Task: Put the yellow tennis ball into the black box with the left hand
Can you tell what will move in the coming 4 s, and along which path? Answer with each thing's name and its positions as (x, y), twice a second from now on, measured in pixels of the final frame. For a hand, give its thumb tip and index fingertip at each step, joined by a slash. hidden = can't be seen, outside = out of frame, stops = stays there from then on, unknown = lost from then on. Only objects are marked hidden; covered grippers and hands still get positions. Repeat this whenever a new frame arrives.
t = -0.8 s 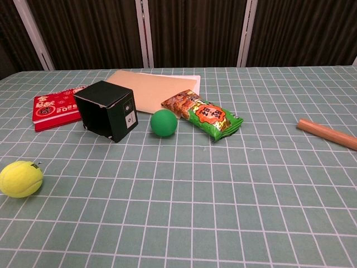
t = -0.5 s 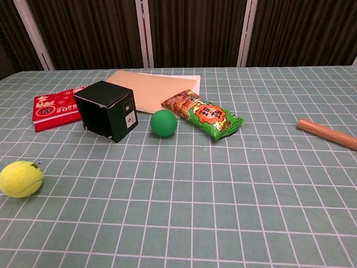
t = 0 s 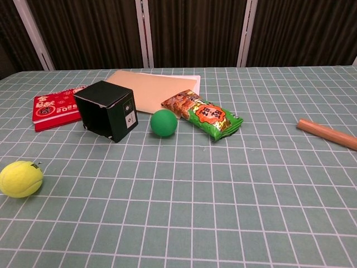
yellow tennis ball: (21, 179) (21, 179) (21, 179) (30, 174) (53, 160) (77, 148) (94, 136) (102, 124) (106, 116)
five-fingered robot hand: outside outside outside (0, 227)/(4, 212) (19, 200)/(30, 192) (48, 187)/(61, 177) (69, 173)/(85, 159) (77, 162)/(96, 143) (80, 160)/(106, 130)

